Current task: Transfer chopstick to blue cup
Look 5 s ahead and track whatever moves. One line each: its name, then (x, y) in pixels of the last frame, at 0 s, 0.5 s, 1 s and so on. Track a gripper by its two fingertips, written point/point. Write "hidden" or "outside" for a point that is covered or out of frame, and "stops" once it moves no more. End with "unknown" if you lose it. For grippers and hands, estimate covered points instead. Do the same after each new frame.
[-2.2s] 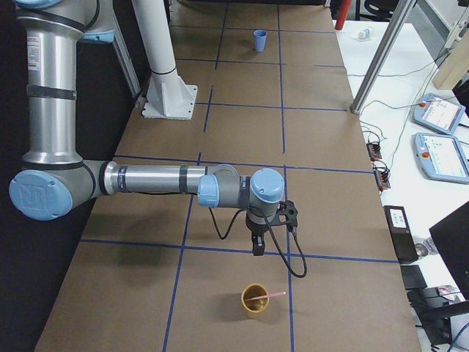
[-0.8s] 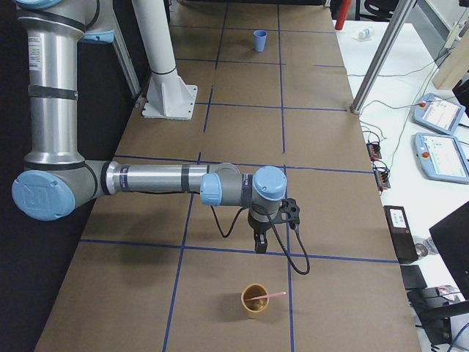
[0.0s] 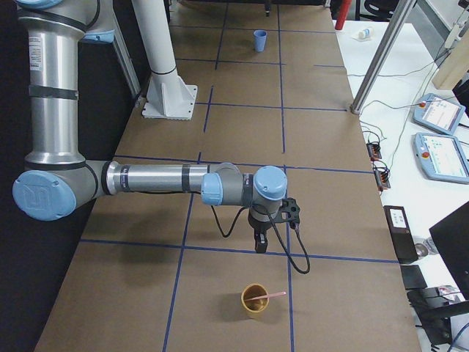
blue cup: (259, 40) (259, 40) (259, 40) (260, 41) (264, 42) (267, 43) (265, 59) (261, 79) (257, 95) (255, 97) (254, 97)
robot's left gripper: (261, 20)/(260, 25) (257, 32)/(257, 38) (254, 38)/(253, 44) (253, 42)/(253, 47) (254, 46)/(254, 46) (259, 46)/(259, 47) (258, 64)/(258, 64) (254, 87)/(254, 87) (251, 97)/(252, 97) stops

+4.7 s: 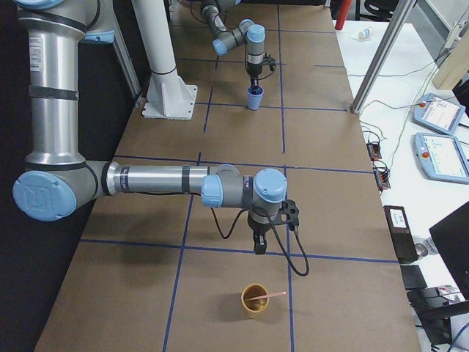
pink chopstick: (265, 296) (265, 296) (265, 296) (265, 296) (265, 296) (265, 296) (265, 296) (266, 297) (266, 297) (270, 283) (275, 264)
robot's left gripper: (250, 99)/(250, 99) (250, 93)/(252, 99) (255, 70)/(256, 78) (264, 38)/(261, 45) (266, 15)/(263, 22) stops
robot's right gripper: (254, 224)/(257, 249) (254, 224)/(257, 249) (254, 224)/(257, 249) (255, 223)/(258, 248) (257, 222)/(260, 247) (256, 244)/(258, 272) (274, 268)/(272, 299) (281, 277)/(280, 306) (282, 289)/(282, 296) (295, 291)/(295, 294) (307, 274)/(307, 278)

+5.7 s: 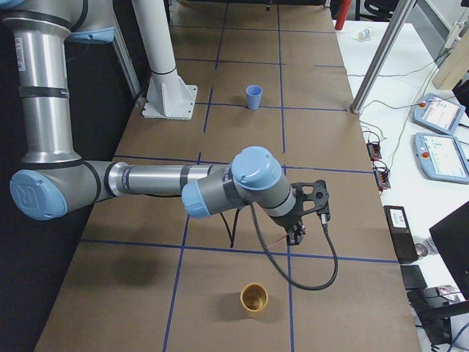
pink chopstick: (282, 239) (279, 189) (276, 139) (272, 101) (267, 77) (266, 79) (266, 81) (265, 83) (263, 86) (261, 88) hidden
robot's left gripper: (263, 14)/(260, 20) (259, 14)/(257, 20) (260, 8)/(257, 13) (260, 4)/(258, 10) stops
robot's right gripper: (302, 230)/(302, 233) (304, 184)/(304, 186) (298, 132)/(299, 134) (289, 96)/(289, 98) (279, 74)/(279, 75) (276, 73)/(275, 75) (277, 76)/(276, 77) (272, 82)/(271, 83) (271, 84)/(271, 85) (273, 84)/(272, 86) (273, 75)/(270, 85)

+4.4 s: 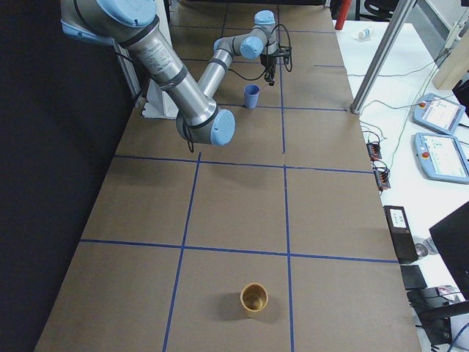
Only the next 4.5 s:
robot's right gripper: (273, 84)/(272, 86) (273, 77)/(270, 85) (280, 79)/(279, 92) (296, 110)/(300, 125) (298, 152)/(306, 170) (275, 196)/(284, 217) (260, 215)/(265, 239) stops

